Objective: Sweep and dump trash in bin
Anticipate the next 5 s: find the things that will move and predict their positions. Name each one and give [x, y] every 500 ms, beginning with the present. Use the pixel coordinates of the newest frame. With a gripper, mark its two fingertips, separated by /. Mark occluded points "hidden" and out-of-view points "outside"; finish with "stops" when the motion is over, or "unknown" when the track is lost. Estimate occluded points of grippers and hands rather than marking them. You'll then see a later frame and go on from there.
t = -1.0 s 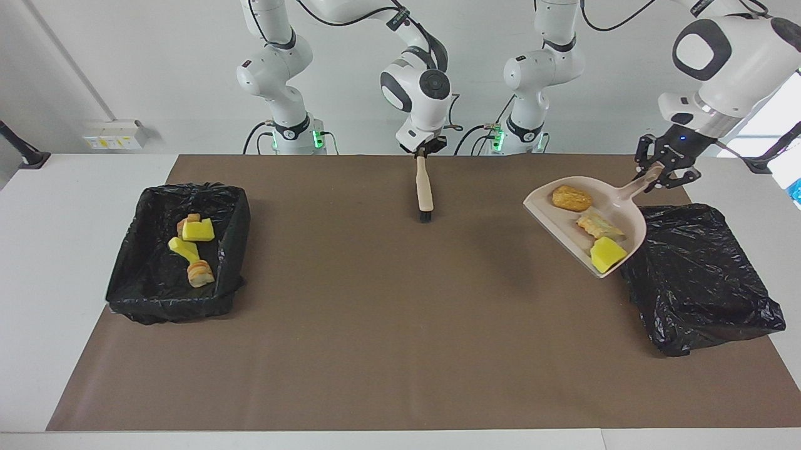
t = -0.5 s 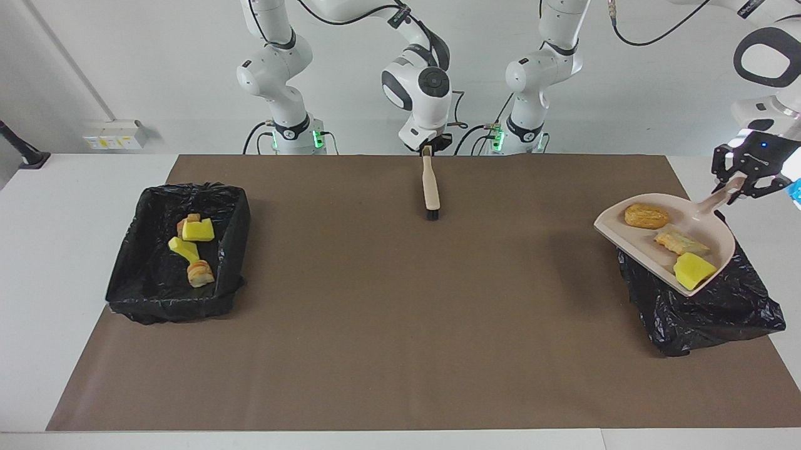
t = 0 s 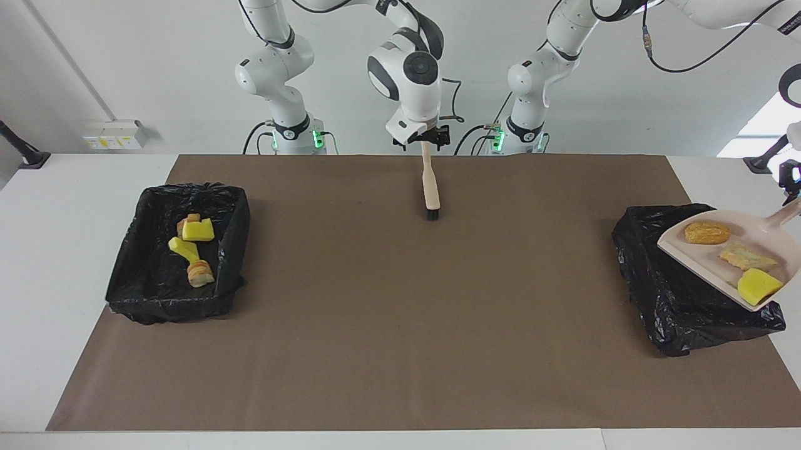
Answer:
beige dustpan: [733, 252] [737, 241] [745, 237] [762, 234] [765, 229] [748, 230] [706, 239] [679, 246] [639, 265] [575, 281] [472, 284]
golden brown bread roll: [706, 233] [689, 225] [674, 226] [677, 228] [677, 228] [677, 228] hidden hidden [677, 228] stops
pale pastry piece: [746, 257] [712, 249] [689, 254] [696, 256] [697, 256] [697, 256] hidden hidden [697, 256] stops
yellow sponge piece: [757, 286] [734, 275] [721, 275] [721, 280] [729, 286] stops
robot's left gripper: [792, 204]/outside outside outside outside outside outside [785, 182]/[800, 191] [724, 181]/[739, 189] [652, 193]/[667, 199] [558, 209]/[572, 210] [464, 216]/[476, 217]
robot's right gripper: [405, 149]/[436, 149] [356, 169]/[391, 163] [278, 190]/[319, 180] [194, 193]/[238, 187] [183, 174]/[228, 172] [175, 184]/[221, 183] stops

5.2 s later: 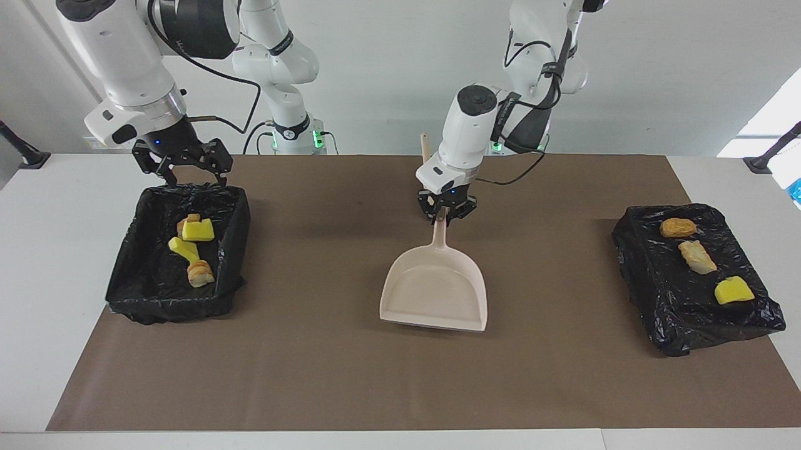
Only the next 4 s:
beige dustpan: [434, 285] [408, 291] stops
robot's left gripper: [435, 223]/[447, 224] [417, 231]/[428, 233] [411, 235]/[427, 238] [421, 234]/[455, 239] [483, 229]/[519, 232] [566, 206]/[603, 209] [597, 180]/[640, 183] [616, 158]/[660, 159] [622, 152]/[666, 153]

